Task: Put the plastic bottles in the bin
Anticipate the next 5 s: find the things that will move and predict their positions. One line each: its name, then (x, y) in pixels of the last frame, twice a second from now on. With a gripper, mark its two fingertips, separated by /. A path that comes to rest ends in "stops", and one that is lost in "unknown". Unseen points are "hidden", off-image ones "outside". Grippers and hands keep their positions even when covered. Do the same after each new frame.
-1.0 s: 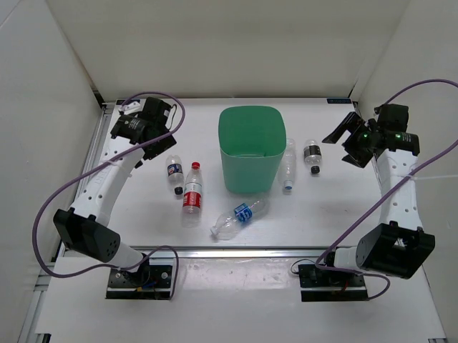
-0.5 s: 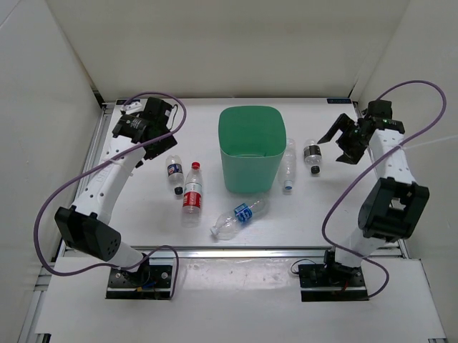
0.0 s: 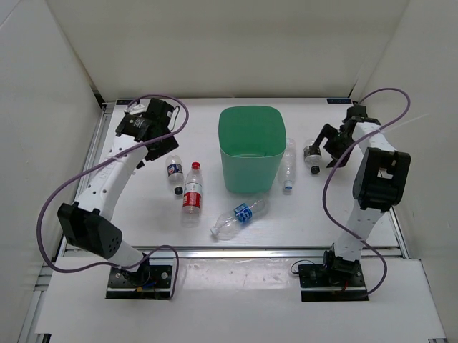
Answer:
small bottle with black label: (313, 156) (319, 153) (304, 126) (258, 111) hidden hidden hidden hidden hidden hidden hidden
small bottle with dark blue label: (175, 174) (175, 174) (175, 174) (175, 174) (175, 173) (171, 169) (186, 118) (241, 138) (228, 148) (241, 146) (244, 153)
clear unlabelled bottle: (288, 165) (288, 165) (288, 165) (288, 165) (288, 165) (288, 165) (288, 165) (288, 165) (288, 165) (290, 164) (299, 93)
robot's left gripper: (143, 163)/(166, 151) (140, 170)/(163, 158) (143, 172)/(165, 160) (148, 173)/(170, 160) (155, 174)/(176, 165) (164, 178)/(178, 173) (167, 123)/(179, 113) (232, 126)/(252, 120) (176, 100)/(196, 85) (154, 165)/(173, 149) (160, 173)/(178, 156)
robot's right gripper: (310, 153)/(328, 166) (312, 160)/(321, 166) (320, 122)/(331, 129) (247, 137)/(269, 142) (293, 110)/(316, 120) (302, 105)/(323, 117) (299, 118)/(320, 130) (305, 136)/(325, 150) (291, 157)/(310, 169) (281, 166)/(290, 170) (300, 100)/(312, 107)

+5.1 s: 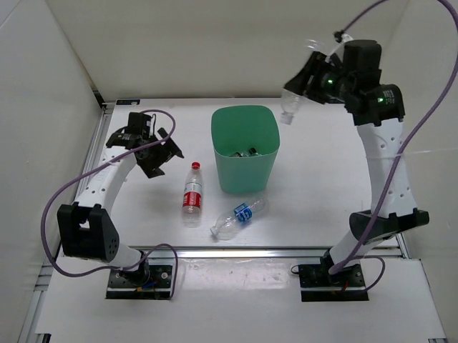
clear unlabelled bottle: (301, 82) (244, 152) (261, 152) (264, 152) (264, 152) (266, 150) (266, 151) (266, 151) (266, 151) (266, 151) hidden
bottle with red label and cap: (192, 194) (192, 194) (203, 200) (198, 138) (232, 114) (247, 142) stops
large bottle with blue label and white cap: (240, 217) (240, 217) (240, 217) (241, 217) (240, 217) (240, 217) (240, 217) (242, 220) (246, 227) (240, 227) (242, 127)
robot's left gripper: (164, 172)/(182, 157) (179, 178)/(197, 165) (195, 195)/(212, 187) (191, 127)/(202, 121) (224, 96)/(240, 91) (173, 96)/(199, 86) (134, 154)/(159, 141) (130, 168)/(156, 154) (129, 175)/(155, 162) (129, 178)/(154, 165) (123, 177)/(149, 163)
robot's right gripper: (285, 87)/(297, 91) (242, 122)/(266, 125) (277, 91)/(304, 96) (287, 99)/(312, 106) (290, 107)/(315, 115) (262, 116)/(287, 108) (228, 238)/(233, 211) (234, 232)/(240, 207) (229, 239)/(236, 222) (222, 227)/(223, 225) (229, 107)/(237, 103)

